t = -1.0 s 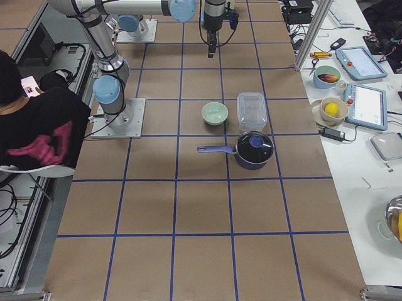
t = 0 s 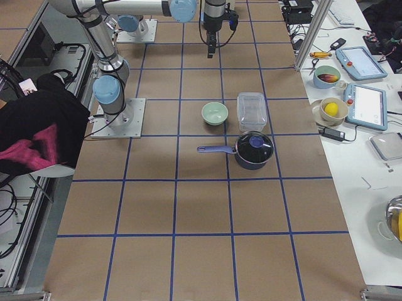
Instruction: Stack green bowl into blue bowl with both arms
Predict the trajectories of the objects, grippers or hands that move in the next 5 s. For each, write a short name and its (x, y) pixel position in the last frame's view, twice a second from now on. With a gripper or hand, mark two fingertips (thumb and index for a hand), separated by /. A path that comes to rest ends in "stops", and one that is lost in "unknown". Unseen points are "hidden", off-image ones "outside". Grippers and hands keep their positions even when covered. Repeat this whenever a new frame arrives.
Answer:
green bowl: (215, 114) (215, 114) (215, 114) (215, 114) (215, 114) (215, 114) (215, 114) (215, 114) (218, 109) (221, 96) (220, 75)
blue bowl: hidden hidden hidden hidden hidden (209, 21) (212, 33) (214, 44) (217, 55) (220, 62) (221, 62)
smartphone: (29, 88) (30, 89) (31, 89) hidden hidden hidden hidden (44, 78) (46, 77) stops
right gripper: (210, 58)/(212, 55) (211, 61)/(213, 58) (211, 63)/(213, 60) (214, 82)/(216, 78) (218, 107)/(220, 103) (221, 129)/(223, 124) (219, 128)/(221, 124) (217, 127)/(219, 124) (220, 123)/(222, 120) (223, 110)/(225, 108) (222, 87)/(224, 85)
left gripper: outside outside outside outside outside (208, 27)/(210, 23) (212, 38)/(212, 35) (215, 50)/(215, 46) (218, 56)/(218, 52) (219, 57)/(219, 53) outside
human hand: (30, 91)/(35, 90) (32, 90)/(37, 90) (35, 90)/(40, 90) outside outside outside outside (49, 77)/(53, 77) (51, 77)/(55, 77) stops

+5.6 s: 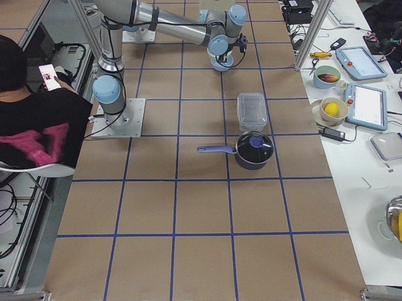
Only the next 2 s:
green bowl: (219, 51) (220, 55) (221, 59) stops

